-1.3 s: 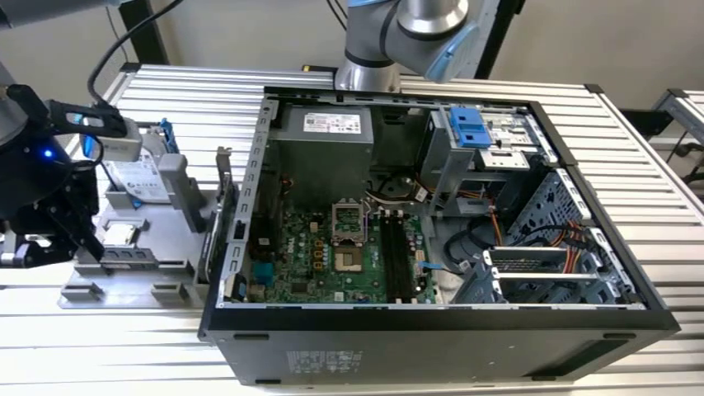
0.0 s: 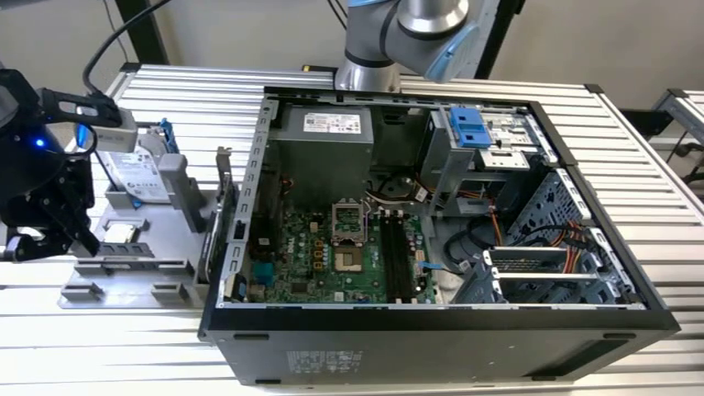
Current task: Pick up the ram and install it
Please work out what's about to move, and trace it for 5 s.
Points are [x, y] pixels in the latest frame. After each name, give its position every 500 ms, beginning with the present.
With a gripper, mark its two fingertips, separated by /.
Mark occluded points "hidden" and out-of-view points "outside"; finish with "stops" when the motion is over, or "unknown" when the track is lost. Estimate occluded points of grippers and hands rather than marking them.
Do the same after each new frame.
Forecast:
RAM stick: [93, 250] [92, 248] [91, 247] [89, 245] [86, 241] [83, 237] [80, 233] [77, 229] [74, 226] [72, 224] [69, 221]
gripper: [88, 250]/[88, 250] [88, 250]/[88, 250] [87, 250]/[87, 250] [85, 247]/[85, 247] [81, 243]/[81, 243] [78, 239]/[78, 239] [75, 235]/[75, 235] [71, 231]/[71, 231] [68, 228]/[68, 228] [66, 224]/[66, 224] [64, 222]/[64, 222]

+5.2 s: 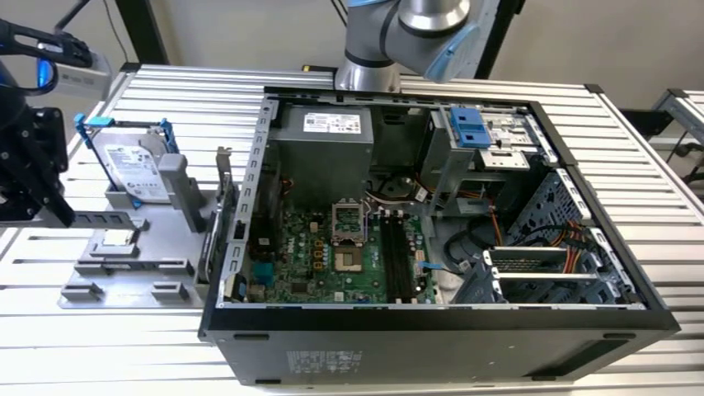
RAM stick: [68, 220] [65, 217] [62, 214] [59, 210] [56, 207] [53, 204] [50, 201] [47, 197] [44, 193] [41, 190] [38, 188]
gripper: [63, 221]/[63, 221] [60, 218]/[60, 218] [58, 215]/[58, 215] [55, 212]/[55, 212] [53, 209]/[53, 209] [50, 206]/[50, 206] [47, 202]/[47, 202] [44, 199]/[44, 199] [41, 195]/[41, 195] [39, 192]/[39, 192] [36, 189]/[36, 189]

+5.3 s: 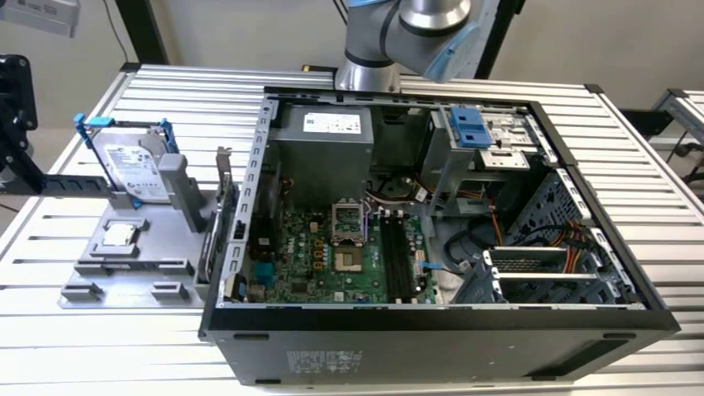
RAM stick: [36, 186] [34, 183] [32, 181] [30, 179] [31, 177] [32, 177] [33, 176] [36, 174] [43, 172] [51, 171] [59, 169]
gripper: [35, 187]/[35, 187] [32, 185]/[32, 185] [30, 182]/[30, 182] [29, 180]/[29, 180] [26, 177]/[26, 177] [26, 177]/[26, 177] [28, 177]/[28, 177] [35, 176]/[35, 176] [43, 174]/[43, 174] [50, 172]/[50, 172] [58, 171]/[58, 171]

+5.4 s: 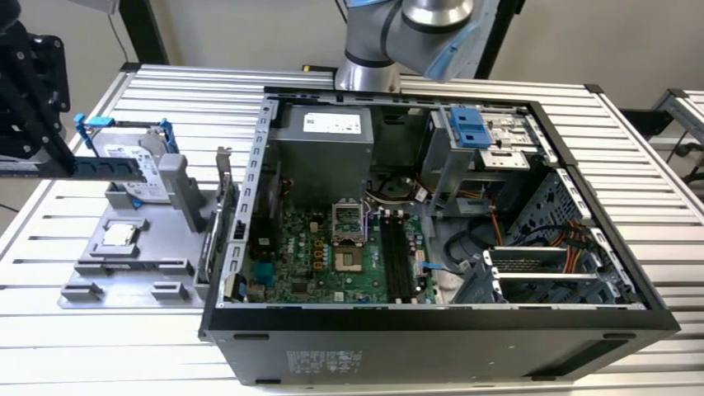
RAM stick: [65, 168] [72, 167] [78, 166] [85, 165] [92, 164] [97, 164] [102, 164] [105, 164] [113, 164] [123, 165] [130, 165]
gripper: [64, 170]/[64, 170] [72, 169]/[72, 169] [80, 168]/[80, 168] [88, 167]/[88, 167] [96, 166]/[96, 166] [104, 166]/[104, 166] [106, 166]/[106, 166] [108, 166]/[108, 166] [117, 166]/[117, 166] [127, 166]/[127, 166] [135, 167]/[135, 167]

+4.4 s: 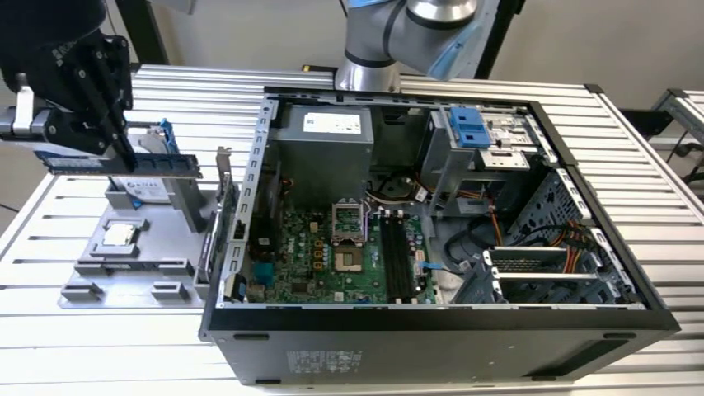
RAM stick: [121, 165] [129, 165] [136, 165] [144, 165] [151, 165] [159, 165] [167, 165] [174, 165] [182, 165] [190, 165] [198, 165]
gripper: [125, 166]/[125, 166] [133, 167]/[133, 167] [140, 167]/[140, 167] [148, 167]/[148, 167] [155, 167]/[155, 167] [164, 167]/[164, 167] [171, 167]/[171, 167] [179, 167]/[179, 167] [187, 167]/[187, 167] [195, 168]/[195, 168] [204, 168]/[204, 168]

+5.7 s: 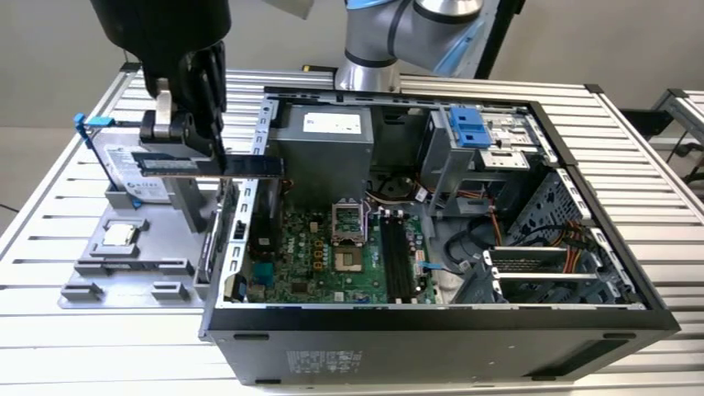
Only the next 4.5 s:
RAM stick: [210, 166] [219, 166] [228, 166] [238, 166] [245, 166] [253, 166] [261, 166] [268, 166] [277, 166] [282, 166]
gripper: [216, 168]/[216, 168] [224, 168]/[224, 168] [232, 168]/[232, 168] [241, 168]/[241, 168] [249, 168]/[249, 168] [256, 169]/[256, 169] [264, 169]/[264, 169] [271, 169]/[271, 169] [279, 169]/[279, 169] [287, 169]/[287, 169]

